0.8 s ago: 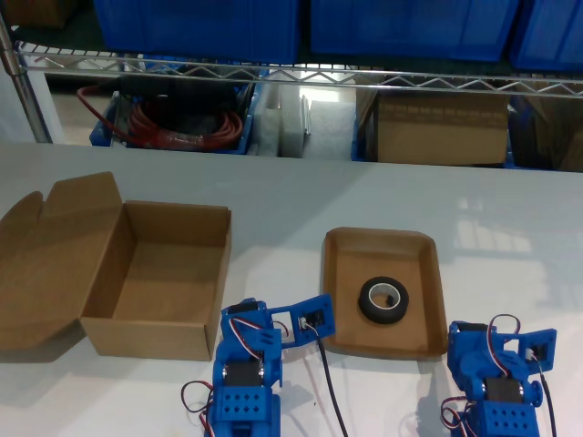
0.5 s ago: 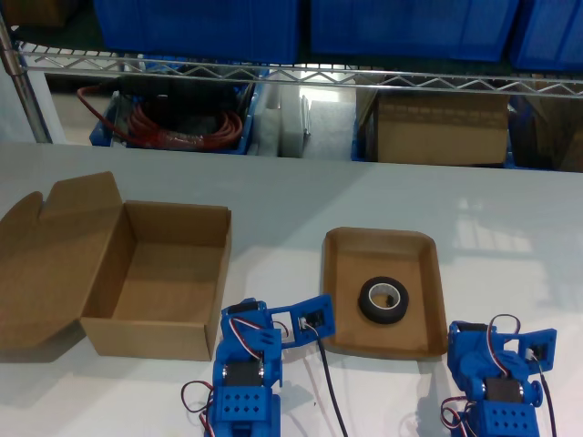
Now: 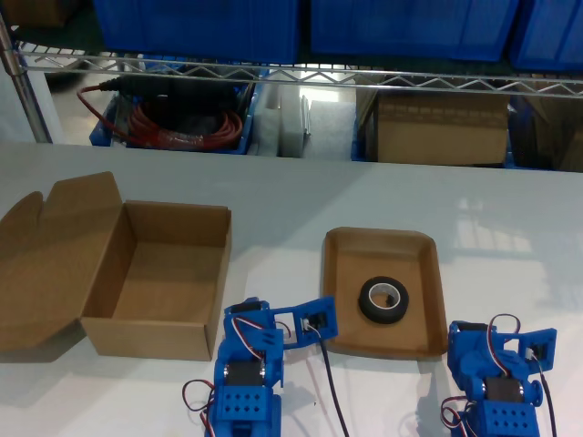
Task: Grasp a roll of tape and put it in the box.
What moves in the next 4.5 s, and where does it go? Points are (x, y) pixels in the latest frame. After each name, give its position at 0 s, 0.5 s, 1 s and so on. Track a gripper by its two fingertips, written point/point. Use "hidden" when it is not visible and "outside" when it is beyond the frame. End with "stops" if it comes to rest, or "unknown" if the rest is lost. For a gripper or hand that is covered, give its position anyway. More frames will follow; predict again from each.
black tape roll: (383, 300) (383, 300) (383, 300) (383, 301) (381, 309) hidden hidden hidden (166, 286) (166, 286)
left gripper: (257, 352)/(254, 343) (315, 319)/(322, 300) (345, 320)/(360, 292) (369, 321)/(388, 288) (353, 316)/(364, 297) (268, 289)/(270, 268) (204, 277)/(198, 255) (191, 283)/(182, 256) (222, 307)/(215, 281) (252, 346)/(249, 328)

